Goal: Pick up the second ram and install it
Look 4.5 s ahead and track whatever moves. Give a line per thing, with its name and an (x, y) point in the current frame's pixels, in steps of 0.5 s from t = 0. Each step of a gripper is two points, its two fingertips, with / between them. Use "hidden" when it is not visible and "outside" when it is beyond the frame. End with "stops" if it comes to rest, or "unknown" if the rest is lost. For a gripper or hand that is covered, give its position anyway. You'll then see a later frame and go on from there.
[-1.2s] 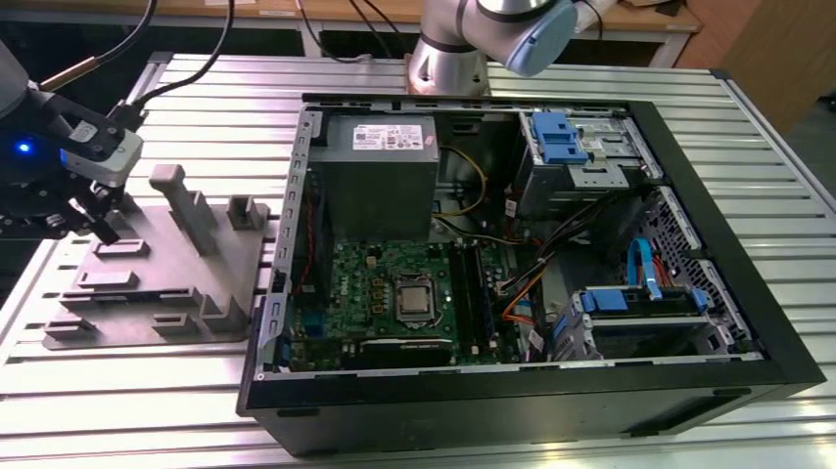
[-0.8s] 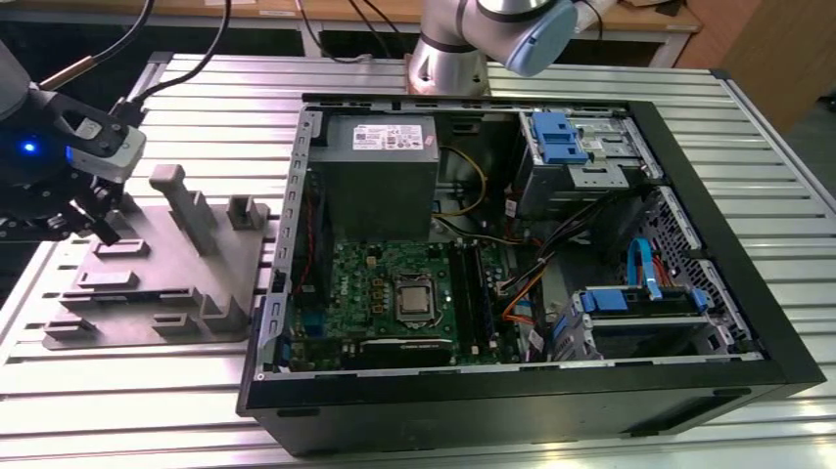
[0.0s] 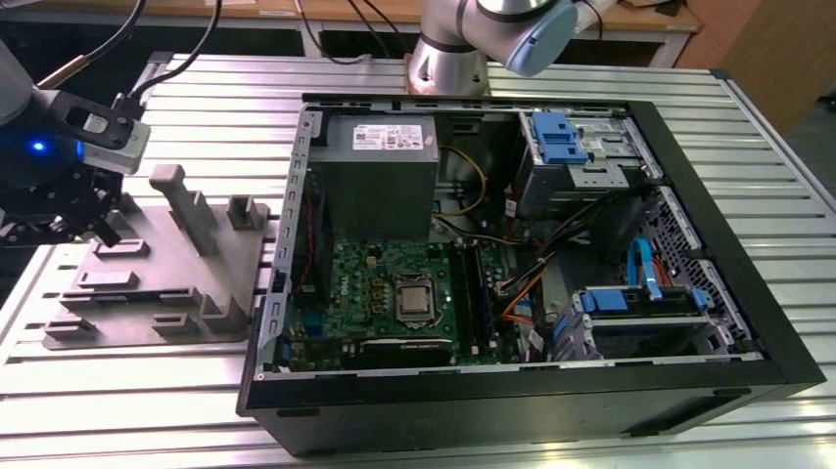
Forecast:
gripper: (115, 247)/(115, 248) (115, 249)/(115, 249) (115, 250)/(115, 250) (115, 252)/(115, 252) (115, 253)/(115, 253) (115, 255)/(115, 255) (116, 257)/(116, 257) (117, 260)/(117, 260) (117, 262)/(117, 262) (116, 267)/(116, 267)

